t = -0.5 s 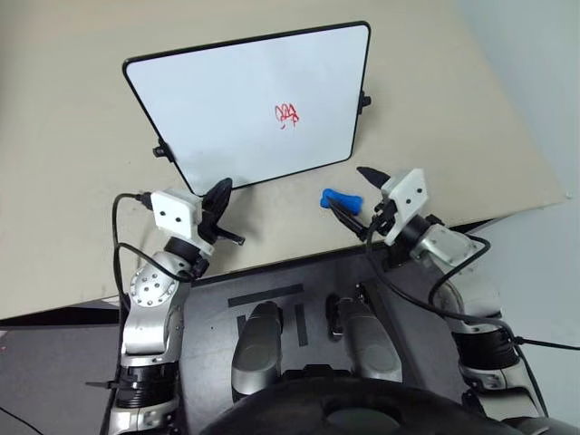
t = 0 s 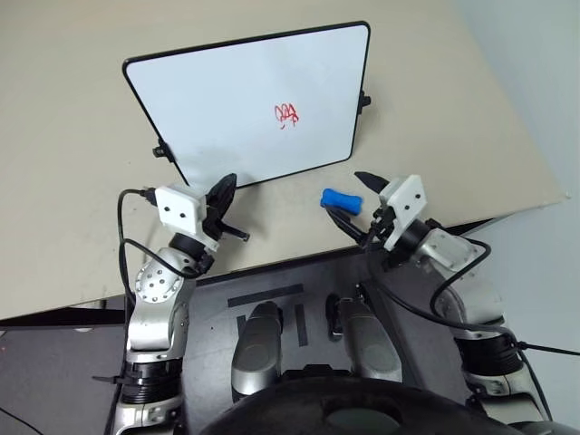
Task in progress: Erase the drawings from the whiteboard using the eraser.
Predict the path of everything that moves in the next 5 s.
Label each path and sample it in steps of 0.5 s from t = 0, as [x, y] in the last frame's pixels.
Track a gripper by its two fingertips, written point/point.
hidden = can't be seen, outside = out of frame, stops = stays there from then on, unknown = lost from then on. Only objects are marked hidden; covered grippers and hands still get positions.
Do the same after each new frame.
blue bone-shaped eraser: [342, 201] [342, 201] [342, 201] [343, 199] [343, 197] [339, 188] [328, 146] [306, 117] [298, 118] [304, 101] [304, 133]
left gripper: [233, 174]/[236, 176] [238, 179]/[241, 181] [243, 185]/[246, 186] [246, 185]/[248, 187] [246, 183]/[249, 184] [247, 180]/[250, 182] [246, 178]/[249, 180] [246, 175]/[249, 177] [246, 174]/[249, 175] stops
right gripper: [354, 173]/[324, 207] [351, 181]/[326, 215] [348, 188]/[328, 224] [343, 191]/[328, 227] [341, 192]/[329, 217] [336, 185]/[331, 192] [328, 144]/[323, 152] [305, 119]/[302, 126] [297, 120]/[295, 127] [302, 104]/[299, 112] [302, 135]/[300, 142]

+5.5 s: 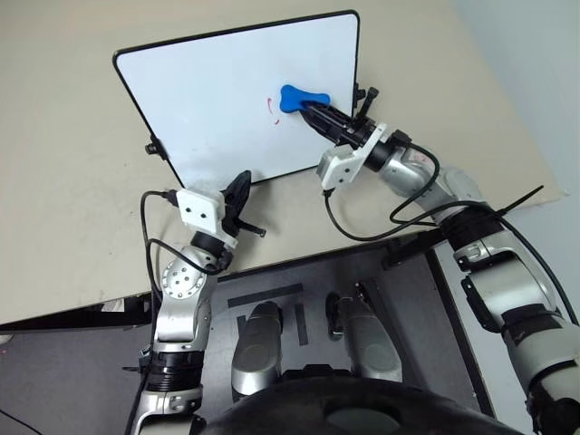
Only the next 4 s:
blue bone-shaped eraser: [304, 100] [299, 104] [292, 110] [285, 115] [284, 115] [285, 105] [303, 143] [321, 180] [333, 210]
black-framed whiteboard: [247, 100] [247, 103] [246, 107] [246, 111] [246, 112] [246, 112] [247, 115] [248, 118] [249, 120]
left gripper: [247, 170]/[250, 172] [248, 170]/[251, 172] [249, 170]/[251, 172] [249, 170]/[252, 172] [250, 170]/[252, 172] [250, 169]/[253, 171] [243, 177]/[246, 179] [235, 185]/[238, 187] [230, 192]/[233, 194]
right gripper: [302, 102]/[299, 111] [297, 107]/[295, 115] [290, 112]/[288, 120] [284, 118]/[281, 126] [283, 117]/[280, 126] [284, 108]/[281, 116] [302, 142]/[298, 155] [320, 175]/[314, 193] [331, 192]/[323, 221]

